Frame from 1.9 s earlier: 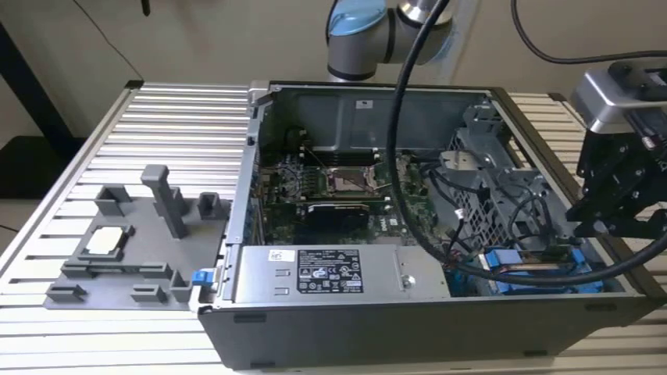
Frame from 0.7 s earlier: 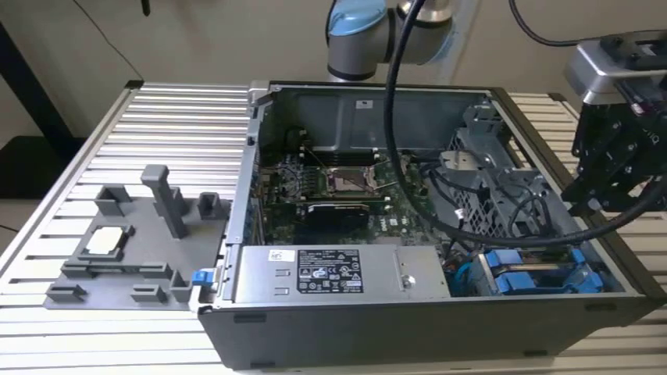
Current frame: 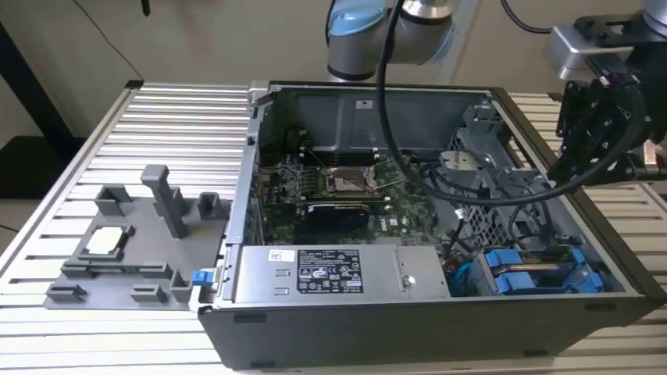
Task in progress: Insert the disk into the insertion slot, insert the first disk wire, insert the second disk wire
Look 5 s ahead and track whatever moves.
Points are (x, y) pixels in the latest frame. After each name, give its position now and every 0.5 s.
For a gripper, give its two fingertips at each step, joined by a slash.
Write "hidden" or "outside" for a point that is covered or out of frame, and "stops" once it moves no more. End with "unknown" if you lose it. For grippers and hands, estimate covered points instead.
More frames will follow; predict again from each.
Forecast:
gripper: (557, 178)/(563, 189) (554, 174)/(560, 185) (542, 174)/(547, 185) (523, 174)/(528, 186) (504, 174)/(508, 186) (485, 174)/(489, 186) (482, 174)/(486, 186) (482, 179)/(487, 190) (480, 180)/(485, 191) stops

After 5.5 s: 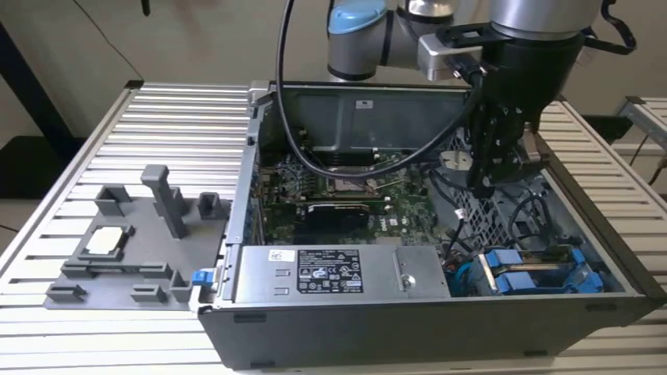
black disk wire: (451, 198) (451, 198) (451, 198) (451, 198) (453, 197) (456, 197) (457, 197) (463, 199) (472, 202) (480, 205) (488, 208)
gripper: (477, 184)/(482, 194) (478, 188)/(484, 198) (478, 190)/(484, 200) (478, 190)/(484, 200) (480, 193)/(483, 198) (480, 193)/(482, 197) (481, 194)/(483, 197) (489, 201)/(492, 204) (501, 210)/(503, 214) (514, 220)/(516, 224) (527, 230)/(530, 235)

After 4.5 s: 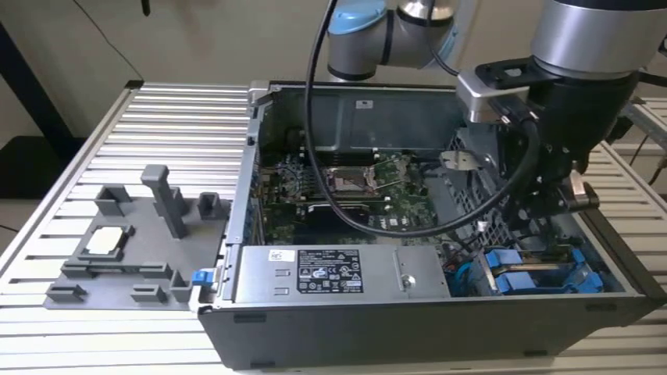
black disk wire: (480, 205) (488, 208) (493, 210) stops
gripper: (514, 220)/(516, 224) (527, 230)/(530, 235) (537, 240)/(540, 244) (532, 231)/(534, 236) (529, 231)/(531, 236) (533, 231)/(536, 236) (541, 232)/(543, 236) (544, 232)/(546, 237) (542, 232)/(545, 237) (544, 236)/(546, 241) (542, 239)/(545, 243)

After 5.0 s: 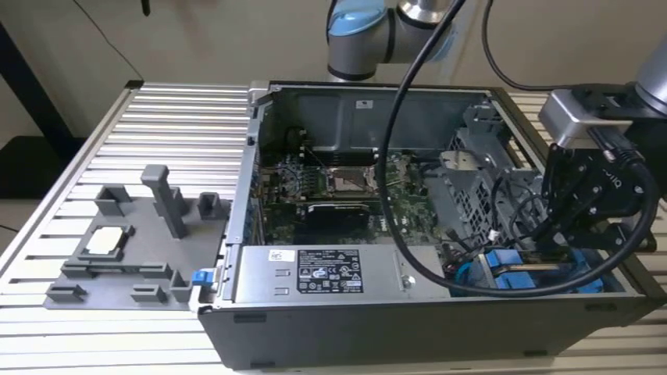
gripper: (542, 239)/(545, 243) (543, 240)/(546, 244) (541, 241)/(544, 246) (539, 242)/(542, 246) (539, 241)/(542, 246) (539, 242)/(541, 247) (538, 243)/(540, 248) (538, 245)/(540, 249) (537, 244)/(540, 250) (540, 237)/(545, 248) (549, 226)/(555, 237)

